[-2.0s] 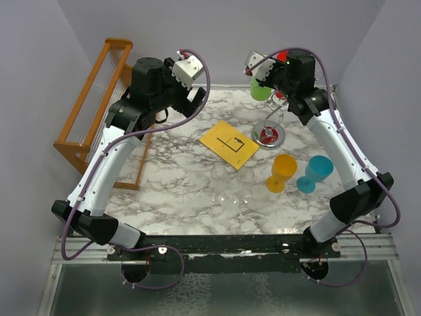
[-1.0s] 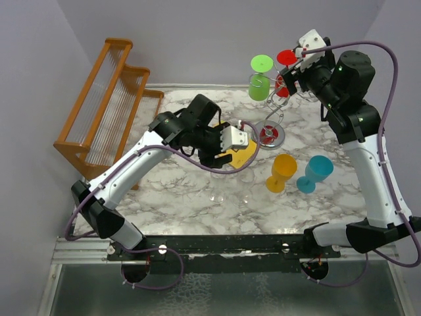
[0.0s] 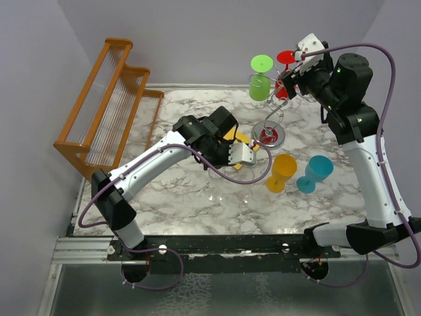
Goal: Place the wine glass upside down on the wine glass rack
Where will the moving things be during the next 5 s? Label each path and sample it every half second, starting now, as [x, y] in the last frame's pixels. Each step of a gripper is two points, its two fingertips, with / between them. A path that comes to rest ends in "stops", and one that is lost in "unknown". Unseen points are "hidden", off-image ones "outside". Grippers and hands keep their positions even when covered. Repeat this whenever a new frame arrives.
clear wine glass: [216, 182] [201, 160] [209, 117] [217, 72] [230, 66] [232, 67] [233, 67] [245, 64] [273, 49] [316, 25] [346, 37]
robot's left gripper: [219, 168]/[219, 169] [205, 154]/[205, 155] [195, 102]/[195, 103] [196, 63]/[197, 64] [205, 58]/[206, 59] [206, 59]/[207, 60] [205, 59]/[206, 60] [193, 50]/[211, 64] [182, 48]/[205, 64] stops
robot's right gripper: [282, 75]/[305, 57] [285, 74]/[308, 56] [266, 86]/[284, 67] [253, 89]/[266, 75] [253, 78]/[262, 73] [255, 72]/[259, 71] [258, 70]/[259, 69] [273, 65]/[274, 65] [313, 46]/[314, 46] [368, 21]/[371, 20] [377, 32]/[378, 31]

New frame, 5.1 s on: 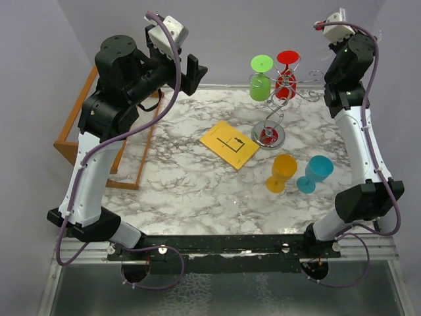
clear wine glass: [352, 43] [332, 66] [312, 81] [303, 85] [299, 89] [302, 96] [305, 99] [308, 98] [312, 98] [310, 95] [305, 95]
robot's right gripper: [373, 36]/[374, 35] [353, 48]/[354, 46] [335, 57]/[336, 55] [328, 56]/[328, 54] [321, 54]/[322, 52] [315, 69]/[316, 67] [317, 72]/[318, 70] [325, 76]/[325, 74] [328, 70]/[328, 69] [325, 68]/[325, 66] [318, 68]/[318, 66]

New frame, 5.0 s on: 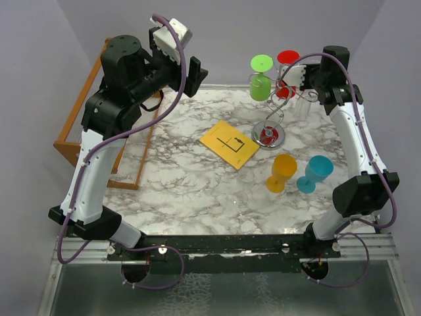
clear wine glass: [244, 186] [244, 186] [244, 186] [244, 186] [244, 186] [244, 186] [244, 186] [244, 186] [244, 186] [241, 187] [231, 158]
robot's left gripper: [183, 53]/[206, 70] [183, 53]/[206, 70] [183, 53]/[206, 70] [183, 54]/[207, 72] [188, 64]/[209, 81] [216, 101]/[229, 121] [241, 144]/[243, 167] [251, 163]/[250, 178] [249, 172]/[248, 176] [245, 175]/[245, 176] [229, 147]/[230, 147]
robot's right gripper: [318, 68]/[318, 66] [313, 72]/[314, 69] [309, 74]/[310, 70] [305, 75]/[306, 70] [305, 72]/[308, 65] [307, 93]/[316, 80] [302, 109]/[317, 94] [301, 112]/[318, 96] [301, 112]/[318, 96] [300, 111]/[317, 96] [292, 108]/[308, 93]

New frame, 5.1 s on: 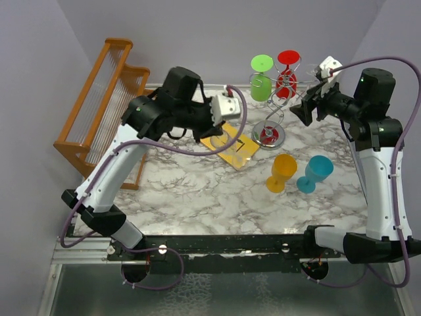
clear wine glass: [230, 149] [232, 96] [235, 89] [238, 81] [241, 74] [247, 85] [250, 97] [250, 104] [249, 101] [246, 101] [244, 102]
robot's left gripper: [224, 134]/[224, 134] [210, 83]/[211, 83] [212, 62]/[212, 63] [214, 62]/[214, 62] [213, 65]/[218, 69] [177, 51]/[202, 68] [167, 49]/[196, 67] [169, 51]/[197, 70] [171, 54]/[197, 72] [171, 54]/[197, 73] [171, 57]/[197, 76]
robot's right gripper: [291, 107]/[306, 92] [280, 94]/[291, 83] [272, 84]/[280, 77] [267, 82]/[270, 80] [270, 78]/[271, 78] [280, 76]/[281, 75] [277, 79]/[278, 77] [275, 84]/[275, 82] [274, 77]/[274, 76] [262, 72]/[262, 71] [257, 75]/[257, 73]

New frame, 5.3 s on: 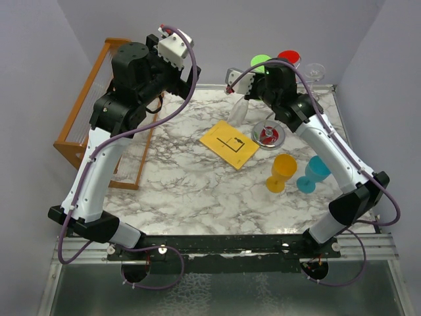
clear wine glass: [242, 102] [246, 103] [249, 104] [253, 104] [254, 104] [251, 102] [250, 101] [254, 100] stops
robot's left gripper: [171, 58]/[197, 76] [172, 58]/[198, 77] [172, 59]/[198, 78] [172, 60]/[198, 79] [172, 60]/[198, 79] [172, 60]/[198, 79] [172, 60]/[198, 79] [173, 60]/[198, 79] [173, 62]/[199, 81] [184, 79]/[206, 96] [238, 124]/[252, 142]
robot's right gripper: [259, 78]/[260, 76] [262, 83]/[263, 81] [262, 84]/[263, 81] [263, 86]/[264, 82] [264, 87]/[266, 80] [265, 89]/[268, 80] [266, 90]/[270, 80] [268, 91]/[272, 79] [268, 91]/[274, 78] [279, 92]/[290, 78] [329, 89]/[352, 80]

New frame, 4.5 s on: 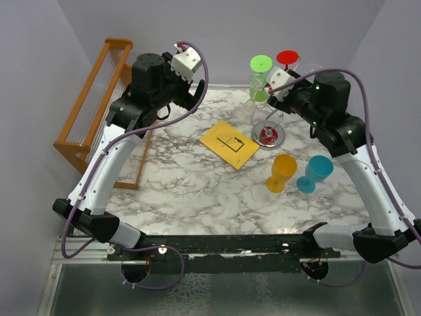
orange plastic goblet: [282, 172] [282, 172] [281, 173] [281, 173] [278, 174] [267, 173] [254, 154] [239, 129] [237, 103] [240, 83] [243, 73]
robot's left gripper: [183, 77]/[205, 95] [234, 121]/[248, 138] [268, 147]/[278, 164] [276, 151]/[282, 162] [277, 158]/[278, 159] [273, 160]/[273, 160] [246, 129]/[246, 129] [221, 105]/[221, 105] [220, 81]/[221, 81] [217, 63]/[217, 63] [221, 53]/[221, 53]
robot's right gripper: [277, 92]/[287, 79] [328, 88]/[351, 79] [335, 96]/[358, 89] [333, 98]/[356, 92] [332, 100]/[355, 94] [334, 108]/[356, 101] [334, 114]/[356, 107] [335, 126]/[357, 121] [327, 126]/[347, 120] [318, 106]/[334, 96] [308, 84]/[317, 77]

